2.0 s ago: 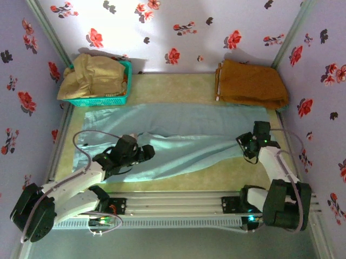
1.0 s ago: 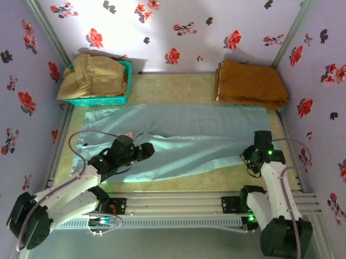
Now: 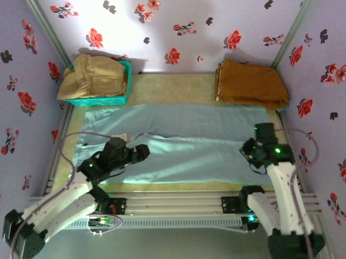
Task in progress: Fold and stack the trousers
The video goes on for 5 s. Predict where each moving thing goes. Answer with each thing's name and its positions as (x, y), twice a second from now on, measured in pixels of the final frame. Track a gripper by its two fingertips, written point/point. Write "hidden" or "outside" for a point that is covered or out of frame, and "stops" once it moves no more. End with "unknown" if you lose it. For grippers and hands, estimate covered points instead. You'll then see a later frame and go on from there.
light blue trousers: (178, 145) (180, 146) (181, 148) (181, 149) (181, 143) (182, 140) stops
robot's left gripper: (136, 153)/(148, 149) (147, 157)/(158, 154) (139, 167)/(151, 162) (101, 143)/(109, 132) (101, 129)/(109, 120) (87, 134)/(96, 119) (80, 180)/(83, 163) (80, 171)/(82, 164) (81, 155)/(81, 154) (86, 149)/(90, 137) (87, 156)/(92, 142)
robot's right gripper: (243, 151)/(246, 155) (222, 156)/(222, 156) (230, 156)/(231, 156) (212, 121)/(212, 121) (216, 116)/(216, 116) (208, 114)/(209, 114) (206, 123)/(209, 126) stops

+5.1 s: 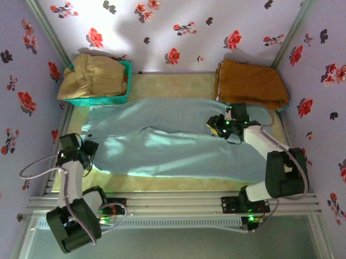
light blue trousers: (182, 140) (182, 140) (182, 140) (183, 139) (184, 138) (185, 138) (185, 138) (187, 139) (187, 140) (179, 137) (170, 132)
robot's left gripper: (89, 160)/(94, 147) (94, 171)/(97, 163) (95, 164)/(95, 164) (95, 156)/(95, 156) (93, 152)/(93, 152) (94, 152)/(94, 152) (94, 152)/(94, 152) (93, 148)/(93, 147) (89, 151)/(89, 151) (82, 138)/(83, 138) (86, 114)/(86, 114)
robot's right gripper: (208, 124)/(212, 129) (226, 128)/(231, 136) (242, 149)/(245, 155) (235, 171)/(239, 180) (232, 172)/(237, 182) (232, 167)/(236, 178) (225, 175)/(230, 187) (229, 178)/(230, 179) (236, 171)/(236, 171) (235, 141)/(235, 141) (218, 110)/(218, 110)

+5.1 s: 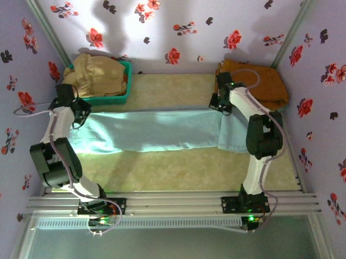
light blue trousers: (168, 131) (168, 129) (170, 128) (168, 131) (155, 138) (155, 138) (157, 137) (159, 137) stops
robot's left gripper: (87, 113)/(87, 112) (87, 117)/(94, 107) (97, 133)/(106, 121) (94, 149)/(97, 137) (83, 157)/(84, 143) (108, 143)/(113, 131) (111, 143)/(115, 131) (111, 142)/(116, 131) (113, 143)/(118, 131) stops
robot's right gripper: (217, 109)/(217, 109) (216, 107)/(221, 109) (191, 111)/(199, 113) (183, 136)/(191, 138) (178, 145)/(186, 147) (214, 153)/(224, 156) (222, 152)/(222, 152) (243, 125)/(244, 125) (260, 113)/(267, 119) (256, 144)/(264, 154) (251, 140)/(254, 146)

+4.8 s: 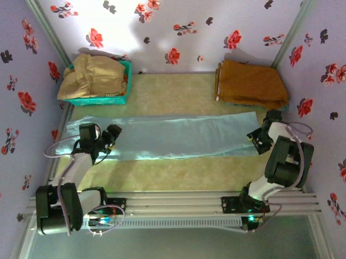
light blue trousers: (161, 137) (161, 137) (163, 139) (163, 139) (162, 139) (162, 139) (159, 137) (156, 135) (153, 134) (155, 135) (149, 135)
robot's left gripper: (114, 142)/(120, 130) (115, 143)/(120, 131) (114, 142)/(120, 130) (112, 145)/(118, 132) (123, 141)/(131, 131) (111, 146)/(115, 134) (122, 130)/(131, 119) (128, 140)/(138, 131) (124, 136)/(134, 126) (121, 137)/(131, 126) (119, 137)/(129, 126)
robot's right gripper: (251, 140)/(257, 150) (253, 139)/(254, 141) (260, 140)/(260, 140) (255, 150)/(261, 160) (241, 136)/(241, 136) (243, 131)/(245, 133) (232, 116)/(241, 124) (226, 124)/(238, 132) (248, 132)/(261, 144) (250, 142)/(252, 144) (255, 130)/(256, 131)

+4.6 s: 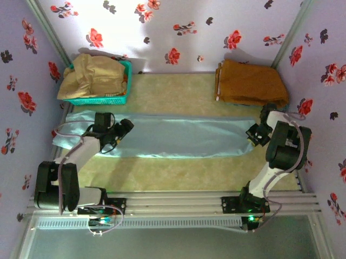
light blue trousers: (155, 135) (147, 135) (139, 135) (135, 135) (133, 135) (133, 135) (133, 135) (133, 135) (133, 135) (135, 135) (146, 135)
robot's left gripper: (121, 137)/(131, 126) (118, 138)/(128, 126) (113, 139)/(122, 126) (114, 143)/(124, 131) (115, 143)/(124, 131) (127, 134)/(137, 126) (150, 141)/(154, 141) (140, 149)/(141, 149) (116, 133)/(124, 130) (111, 136)/(120, 131) (115, 138)/(124, 132)
robot's right gripper: (251, 143)/(251, 143) (251, 123)/(252, 124) (184, 124)/(185, 124) (167, 128)/(169, 129) (144, 138)/(157, 139) (183, 119)/(197, 122) (198, 128)/(212, 131) (199, 124)/(211, 129) (197, 130)/(208, 134) (193, 142)/(198, 144) (224, 135)/(225, 135)

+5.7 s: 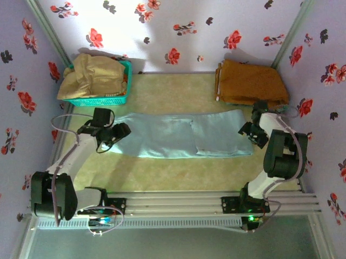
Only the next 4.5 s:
light blue trousers: (179, 135) (179, 135) (178, 134) (174, 131) (162, 133) (155, 134) (151, 134) (149, 135) stops
robot's left gripper: (118, 138)/(127, 132) (106, 137)/(116, 127) (104, 149)/(113, 138) (116, 154)/(125, 144) (106, 156)/(111, 147) (113, 153)/(113, 152) (113, 153)/(114, 151) (97, 162)/(102, 150) (116, 133)/(123, 126) (110, 155)/(115, 149)
robot's right gripper: (244, 136)/(257, 145) (244, 138)/(248, 142) (244, 128)/(245, 128) (222, 98)/(223, 98) (170, 102)/(170, 102) (145, 118)/(146, 118) (126, 122)/(126, 122) (121, 125)/(136, 125) (173, 132)/(173, 132) (175, 151)/(175, 151)

